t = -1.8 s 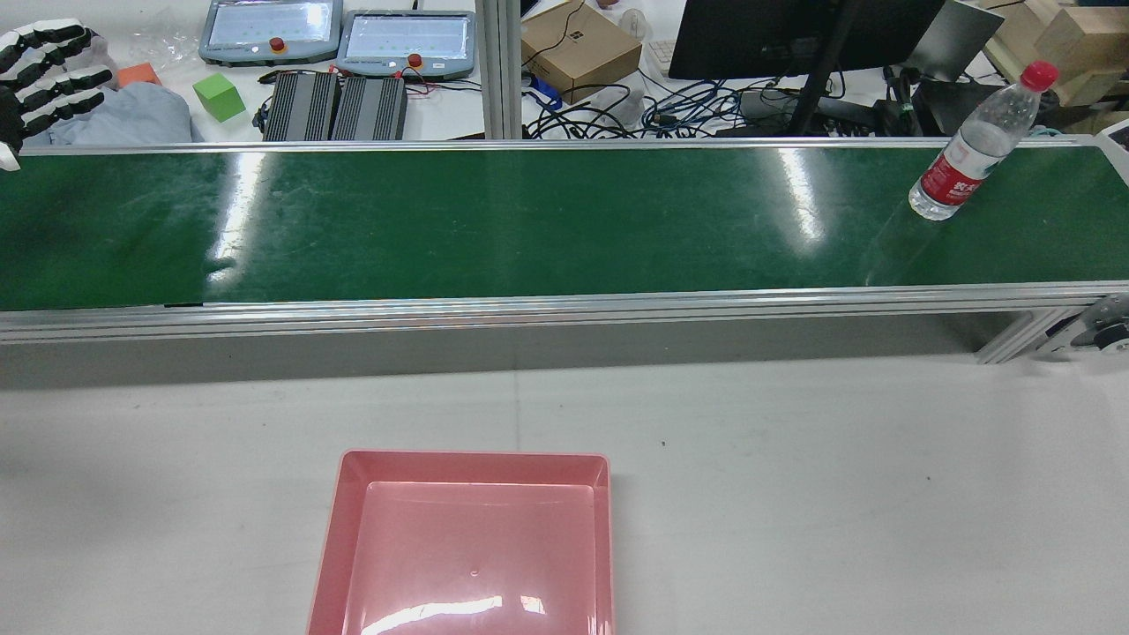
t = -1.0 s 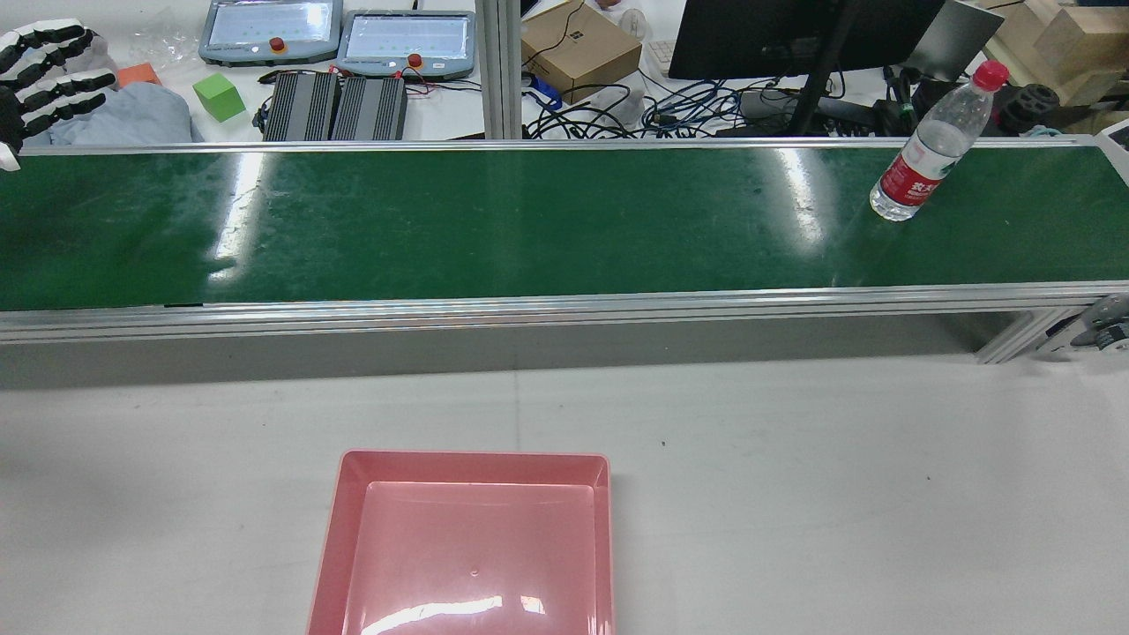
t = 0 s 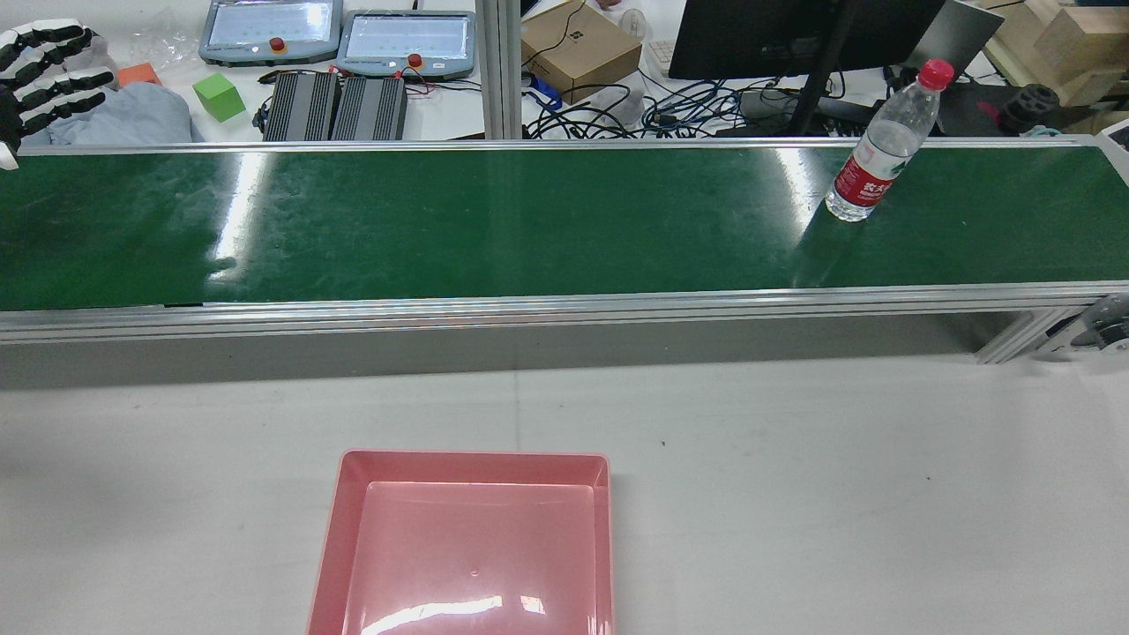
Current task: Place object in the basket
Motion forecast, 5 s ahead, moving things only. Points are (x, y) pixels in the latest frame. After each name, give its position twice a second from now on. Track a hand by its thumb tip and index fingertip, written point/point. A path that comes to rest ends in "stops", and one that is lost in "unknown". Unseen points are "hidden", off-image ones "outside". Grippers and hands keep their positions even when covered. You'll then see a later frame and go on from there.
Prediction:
clear water bottle with red cap: (884, 146) (859, 146) (833, 146) (807, 146) (781, 146) (754, 146) (727, 146) (699, 146) (670, 146) (644, 146) (617, 146)

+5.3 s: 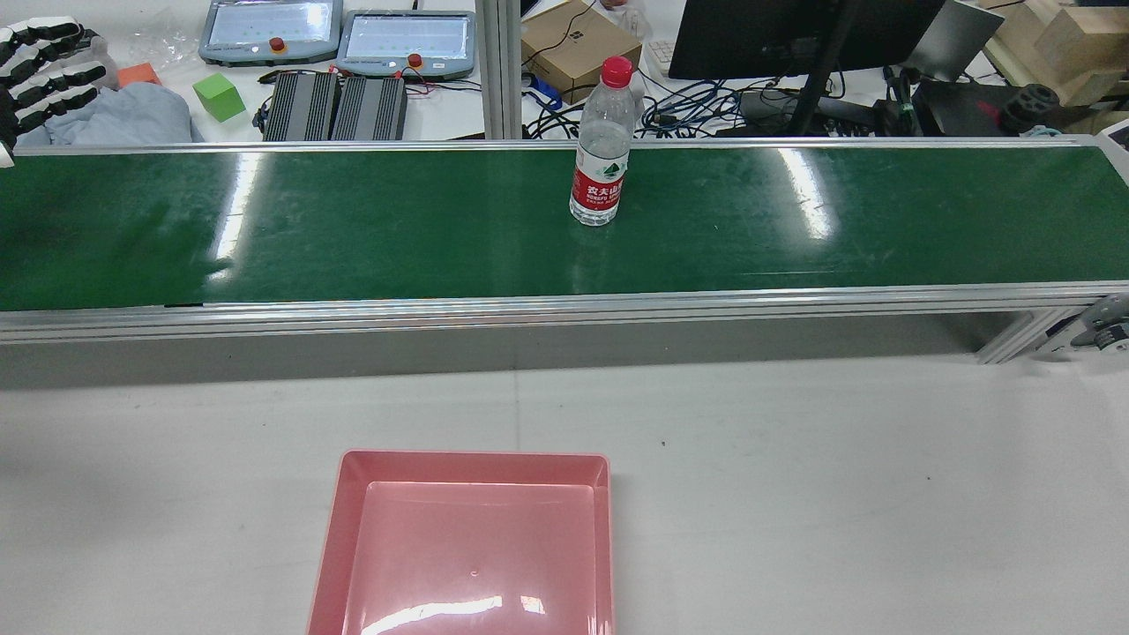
clear water bottle with red cap: (603, 146) (576, 146) (547, 146) (517, 146) (487, 146) (458, 146) (428, 146) (399, 146) (370, 146) (339, 146) (308, 146)
black and white robot hand: (11, 164)/(78, 26) (11, 164)/(78, 27) (25, 164)/(92, 28) (79, 163)/(137, 24) (128, 165)/(179, 25) (166, 172)/(215, 38) (204, 179)/(250, 50) (226, 184)/(271, 56) (244, 188)/(288, 60) (254, 189)/(300, 56) (266, 184)/(314, 54)

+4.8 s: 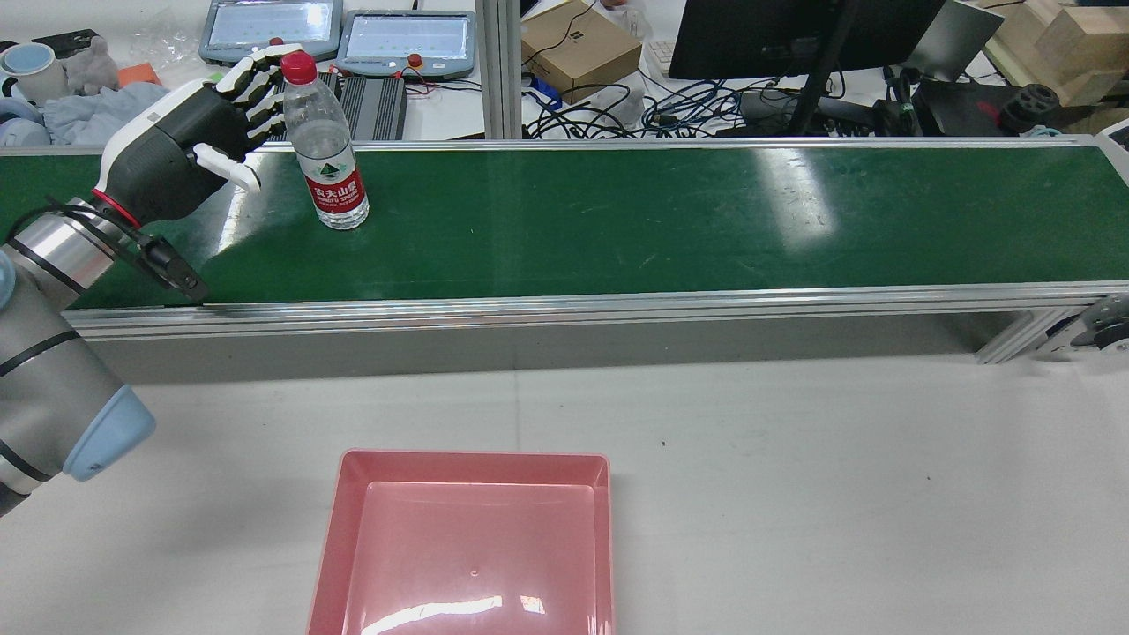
clear water bottle with red cap: (323, 146) (292, 146) (256, 135) (236, 123) (256, 125) (315, 201) (354, 298) (360, 339) (367, 379) (397, 499) (416, 503)
black and white robot hand: (258, 187)/(305, 53) (275, 181)/(322, 55) (274, 162)/(282, 75) (257, 155)/(271, 65) (275, 164)/(298, 62) (342, 260)/(374, 130) (348, 349)/(425, 214) (335, 361)/(436, 256) (321, 374)/(446, 298) (304, 382)/(463, 242) (291, 438)/(469, 264)

